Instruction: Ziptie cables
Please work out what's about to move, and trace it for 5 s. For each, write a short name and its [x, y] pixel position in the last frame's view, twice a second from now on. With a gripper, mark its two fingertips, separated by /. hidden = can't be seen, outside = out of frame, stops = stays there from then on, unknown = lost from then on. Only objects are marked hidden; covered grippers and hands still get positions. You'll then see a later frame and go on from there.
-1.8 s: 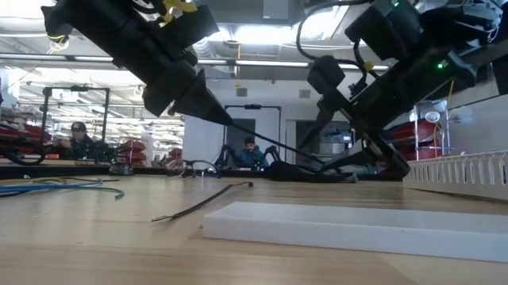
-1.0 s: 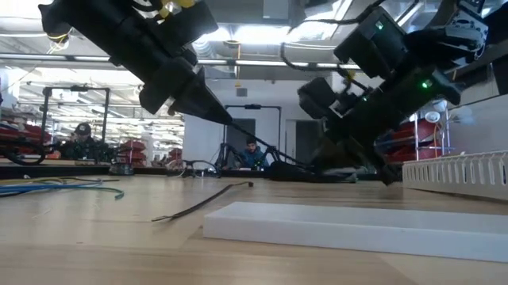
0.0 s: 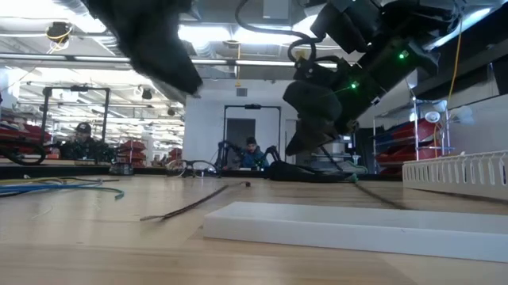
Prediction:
long black zip tie: [340, 169] [330, 142] [291, 121] [289, 125] [287, 130] [286, 133] [289, 134] [288, 141] [277, 150] [275, 145] [263, 134]
robot's left gripper: [194, 89]/[199, 83] [188, 94]/[195, 89] [197, 106]/[204, 106] [224, 123]/[230, 118] [260, 143]/[257, 157] [275, 132]/[269, 149] [279, 139]/[270, 155] [272, 139]/[264, 158] [283, 141]/[273, 160] [294, 158]/[289, 169] [284, 151]/[284, 151]
robot's right gripper: [287, 153]/[287, 153] [256, 111]/[256, 111] [226, 61]/[226, 61] [232, 63]/[232, 63] [235, 66]/[235, 66] [238, 67]/[238, 67] [245, 82]/[245, 82] [252, 102]/[252, 102] [246, 104]/[246, 104] stops

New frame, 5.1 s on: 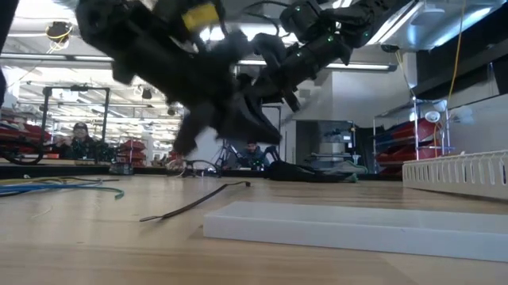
long black zip tie: [258, 130] [241, 89] [245, 87] [231, 119] [222, 157] [220, 165] stops
robot's left gripper: [277, 137]/[277, 137] [248, 84]/[248, 84] [249, 85]/[249, 85] [244, 95]/[244, 95] [235, 157]/[235, 157] stops
robot's right gripper: [242, 103]/[242, 103] [243, 90]/[243, 90] [231, 71]/[231, 71] [229, 123]/[229, 123] [231, 164]/[231, 164] [259, 139]/[264, 140] [263, 174]/[275, 182] [248, 181]/[260, 190] [242, 186]/[255, 196] [238, 176]/[251, 185] [252, 169]/[265, 172]

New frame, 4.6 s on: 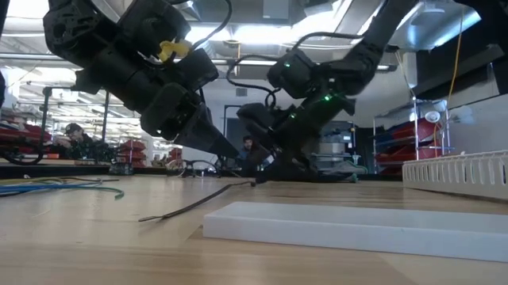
black zip tie: [202, 203] [201, 203] [201, 203] [201, 203] [201, 203] [201, 203] [201, 203] [201, 203] [198, 207] [195, 212] [192, 216]
robot's left gripper: [236, 156]/[236, 156] [235, 157]/[235, 157] [235, 157]/[235, 157] [234, 157]/[234, 157] [234, 156]/[234, 156] [235, 155]/[235, 155] [233, 161]/[233, 161] [236, 145]/[236, 145] [212, 162]/[212, 162] [215, 161]/[215, 161] [220, 154]/[220, 154]
robot's right gripper: [242, 174]/[255, 182] [252, 163]/[266, 167] [267, 167]/[281, 175] [254, 181]/[272, 193] [254, 184]/[272, 195] [253, 189]/[269, 199] [256, 197]/[260, 199] [244, 186]/[244, 186] [240, 165]/[240, 165] [259, 172]/[274, 180] [236, 182]/[256, 199]

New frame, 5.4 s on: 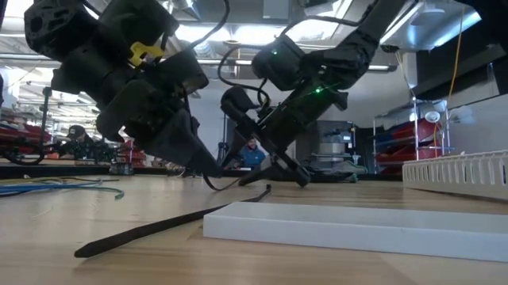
long black zip tie: [206, 162] [207, 149] [206, 120] [200, 116] [197, 127] [194, 146] [210, 165] [302, 179] [291, 162] [260, 108] [251, 100]
black zip tie: [192, 216] [192, 216] [192, 216] [192, 216] [192, 216] [192, 216] [197, 216] [219, 215] stops
robot's left gripper: [219, 174]/[219, 174] [218, 175]/[218, 175] [210, 110]/[210, 110] [221, 102]/[221, 102] [205, 106]/[205, 106] [192, 141]/[190, 140] [161, 151]/[156, 149] [134, 116]/[126, 108] [168, 134]/[165, 131] [205, 108]/[206, 102] [219, 128]/[218, 132]
robot's right gripper: [224, 189]/[241, 202] [230, 191]/[231, 191] [212, 146]/[212, 146] [196, 144]/[196, 144] [193, 134]/[193, 134] [201, 154]/[201, 154] [208, 165]/[208, 165] [212, 167]/[212, 167] [209, 136]/[209, 136] [222, 63]/[222, 63] [220, 50]/[220, 50]

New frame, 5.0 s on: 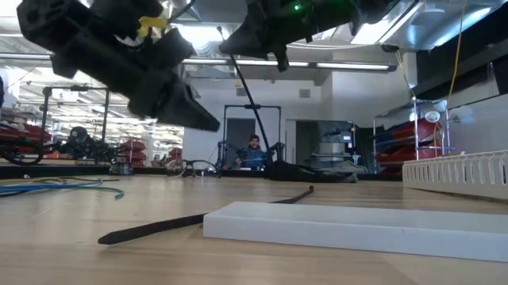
long black zip tie: [251, 100] [254, 107] [255, 110] [254, 110] [250, 109] [247, 92] [229, 71] [214, 68] [212, 84] stops
robot's left gripper: [219, 128]/[218, 132] [247, 130]/[240, 147] [260, 113]/[253, 131] [265, 115]/[257, 134] [266, 114]/[259, 129] [260, 112]/[260, 112] [236, 32]/[236, 32] [206, 43]/[206, 43] [211, 62]/[211, 62] [216, 70]/[216, 70] [213, 75]/[213, 75]
robot's right gripper: [220, 50]/[220, 50] [225, 63]/[225, 63] [224, 65]/[224, 65] [221, 61]/[221, 61] [219, 62]/[219, 62] [219, 63]/[219, 63] [216, 56]/[216, 56] [215, 60]/[215, 60] [205, 75]/[205, 75] stops

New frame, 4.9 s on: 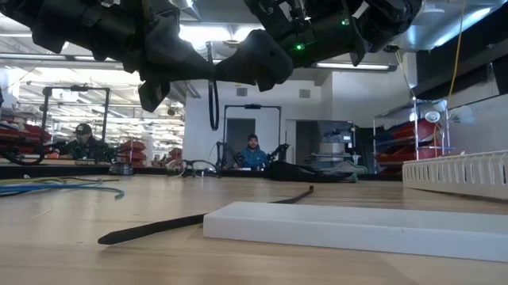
long black zip tie: [213, 88] [214, 86] [216, 87] [218, 94] [224, 103] [222, 125] [230, 144] [226, 144] [213, 147] [204, 147] [196, 147]
robot's left gripper: [214, 74]/[214, 74] [212, 74]/[212, 74] [212, 67]/[212, 67] [210, 73]/[210, 73] [202, 99]/[202, 99] [200, 113]/[200, 113] [206, 123]/[206, 123] [203, 128]/[203, 128] [203, 128]/[203, 128] [197, 125]/[197, 125] [194, 129]/[194, 129]
robot's right gripper: [204, 74]/[204, 74] [205, 72]/[205, 72] [206, 71]/[206, 71] [210, 78]/[210, 78] [211, 93]/[211, 93] [214, 112]/[214, 112] [214, 131]/[214, 131] [215, 129]/[215, 129] [204, 108]/[209, 102] [198, 121]/[198, 115] [191, 128]/[190, 120]

